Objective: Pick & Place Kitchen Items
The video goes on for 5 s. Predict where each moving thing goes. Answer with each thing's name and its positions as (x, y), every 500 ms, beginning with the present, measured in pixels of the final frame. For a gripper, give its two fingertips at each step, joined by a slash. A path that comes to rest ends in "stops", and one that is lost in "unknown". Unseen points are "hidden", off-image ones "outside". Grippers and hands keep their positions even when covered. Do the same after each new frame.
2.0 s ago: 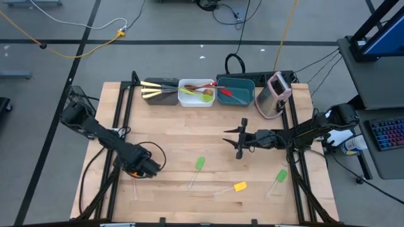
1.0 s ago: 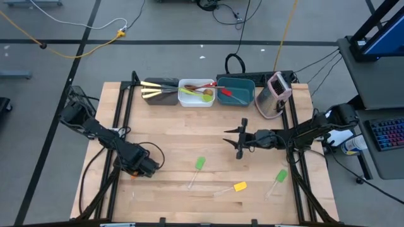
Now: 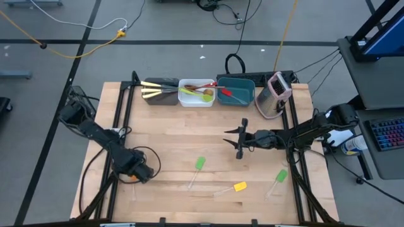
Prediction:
orange spatula with clear handle: (133, 185) (133, 185) (137, 185) (145, 184) (152, 183) (152, 183) (152, 183) (149, 184) (150, 182) (152, 179) (153, 178)
robot's left gripper: (130, 174)/(137, 176) (134, 174)/(138, 176) (135, 174)/(138, 175) (142, 172)/(145, 173) (164, 169)/(167, 170) (149, 170)/(152, 171) (143, 171)/(148, 172) (141, 170)/(151, 172) (144, 169)/(152, 170) (150, 169)/(151, 169) (166, 163)/(166, 163)

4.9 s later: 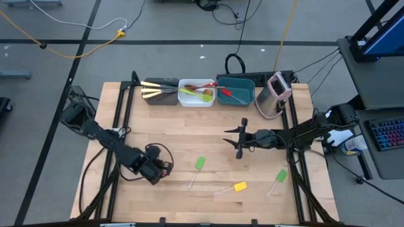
orange spatula with clear handle: (153, 178) hidden (200, 140) (205, 139) (208, 140) (220, 133) (229, 125) (230, 107) (235, 96) stops
robot's left gripper: (160, 166)/(160, 166) (192, 144)/(192, 144) (205, 123)/(205, 124) (208, 125)/(208, 125) (209, 127)/(209, 128) (207, 129)/(209, 132) (205, 132)/(207, 137) stops
robot's right gripper: (223, 138)/(224, 132) (221, 143)/(221, 137) (216, 146)/(215, 140) (206, 142)/(206, 136) (206, 139)/(206, 138) (208, 138)/(208, 138) (225, 122)/(225, 122) (226, 102)/(226, 101) (233, 95)/(233, 95) stops

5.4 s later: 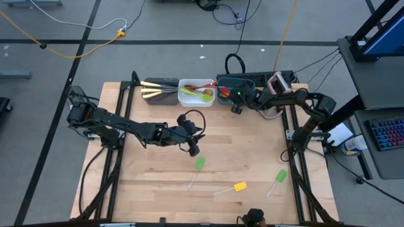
robot's left gripper: (203, 129)/(205, 134) (203, 129)/(206, 134) (204, 135)/(206, 140) (197, 154)/(199, 159) (196, 156)/(197, 161) (199, 152)/(201, 158) (198, 158)/(200, 163) (198, 156)/(201, 164) (199, 158)/(203, 165) (197, 164)/(198, 168) (198, 166)/(198, 166)
robot's right gripper: (234, 95)/(236, 91) (232, 95)/(236, 88) (218, 112)/(221, 105) (218, 144)/(217, 136) (221, 149)/(220, 141) stops

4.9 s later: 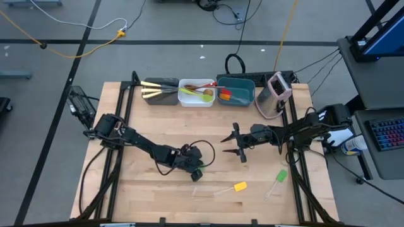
green spatula with clear handle: (198, 178) (193, 177) (196, 172) (197, 172) (197, 170) (197, 166) (197, 163) (196, 162) (194, 161) (198, 158) (210, 151)
robot's left gripper: (197, 166)/(197, 166) (198, 162)/(199, 162) (199, 156)/(199, 156) (201, 155)/(201, 155) (202, 153)/(202, 154) (205, 153)/(205, 153) (205, 153)/(205, 153) (205, 153)/(205, 154) (205, 153)/(205, 155) stops
robot's right gripper: (222, 150)/(220, 142) (222, 150)/(220, 142) (221, 149)/(220, 141) (210, 154)/(210, 148) (202, 159)/(201, 154) (201, 159)/(201, 158) (201, 159)/(201, 158) (200, 159)/(200, 157) (200, 158)/(200, 158) (207, 155)/(207, 155) (221, 146)/(221, 146)

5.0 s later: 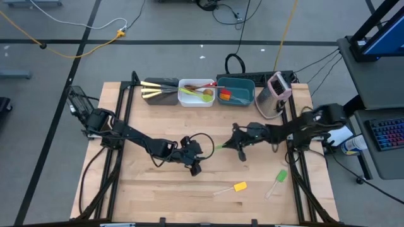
green spatula with clear handle: (210, 151) (225, 126) (241, 102) (236, 99) (231, 96) (234, 98) stops
robot's right gripper: (221, 146)/(221, 146) (242, 118)/(242, 118) (247, 108)/(247, 108) (244, 104)/(244, 104) (238, 101)/(239, 101) (240, 99)/(242, 97) (234, 105)/(236, 103) (240, 112)/(240, 112) (243, 103)/(243, 103) (240, 99)/(240, 99) (225, 114)/(226, 113)

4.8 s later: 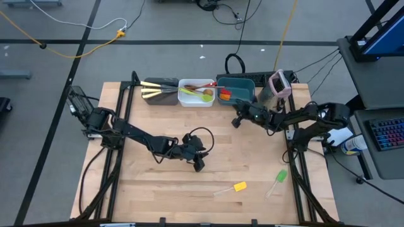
robot's left gripper: (206, 149)/(208, 154) (206, 149)/(208, 154) (206, 149)/(208, 154) (210, 145)/(212, 150) (214, 136)/(216, 140) stops
robot's right gripper: (232, 104)/(232, 104) (222, 125)/(223, 121) (224, 155)/(223, 147) (234, 182)/(231, 175) (237, 191)/(235, 183) (239, 194)/(236, 186) (238, 192)/(236, 184) (238, 192)/(235, 184) (239, 191)/(236, 183) (238, 189)/(237, 185) (239, 190)/(238, 186)

